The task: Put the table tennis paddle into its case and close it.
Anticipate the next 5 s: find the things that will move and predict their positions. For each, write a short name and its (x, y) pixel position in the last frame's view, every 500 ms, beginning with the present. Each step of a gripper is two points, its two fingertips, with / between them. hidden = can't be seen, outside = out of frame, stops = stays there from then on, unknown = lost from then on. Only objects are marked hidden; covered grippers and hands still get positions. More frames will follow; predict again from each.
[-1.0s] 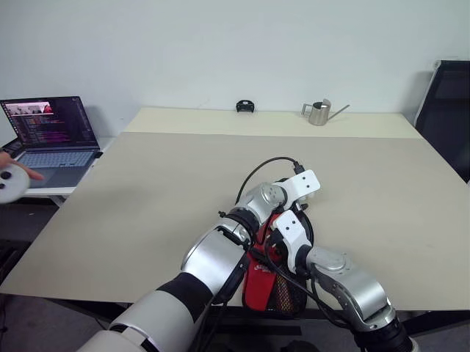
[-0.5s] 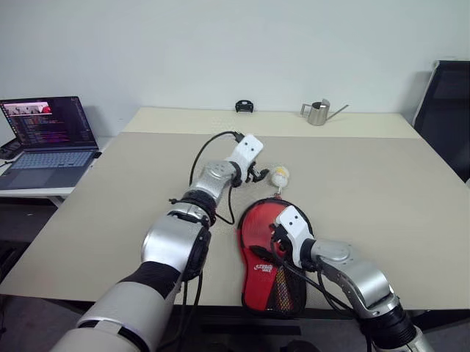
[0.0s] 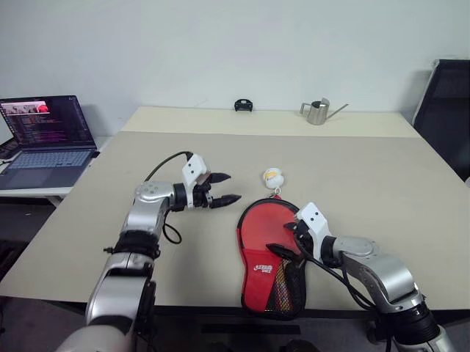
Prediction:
white and yellow plush zipper charm: (273, 178) (274, 178) (275, 178) (276, 178) (271, 178) (268, 179) (289, 181) (317, 183) (340, 216) (351, 258) (356, 287)
red and black paddle case: (273, 257) (276, 257) (277, 257) (277, 257) (274, 257) (271, 258) (275, 258) (281, 258) (283, 259) (288, 261) (293, 265)
left gripper: (231, 177)/(242, 197) (264, 204)/(273, 229) (272, 211)/(282, 235) (272, 212)/(282, 235) (270, 212)/(280, 235) (266, 213)/(277, 237) (274, 213)/(284, 238) (284, 213)/(293, 238) (288, 214)/(296, 240) (294, 216)/(301, 242) (302, 221)/(308, 247)
right gripper: (283, 225)/(266, 245) (309, 212)/(290, 226) (323, 184)/(302, 195) (293, 169)/(273, 176) (273, 168)/(262, 179) (264, 173)/(261, 182) (286, 175)/(284, 182) (314, 175)/(312, 182) (342, 213)/(340, 217) (355, 256)/(351, 259) (360, 289)/(356, 294)

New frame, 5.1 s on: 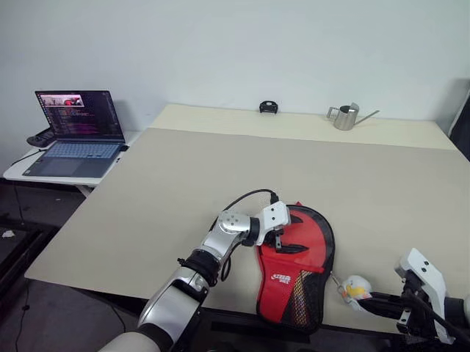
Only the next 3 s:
white and yellow plush zipper charm: (356, 292) (340, 341) (314, 342) hidden (291, 333) (293, 330) (314, 342)
left gripper: (303, 221)/(309, 249) (303, 221)/(308, 249) (303, 222)/(309, 249) (303, 222)/(309, 249) (300, 221)/(306, 248) (247, 213)/(256, 237) (217, 210)/(228, 235)
right gripper: (361, 295)/(357, 301) (350, 336)/(347, 344) (323, 337)/(321, 345) (307, 327)/(305, 342) (319, 273)/(314, 295) (336, 216)/(329, 230) (350, 190)/(344, 202)

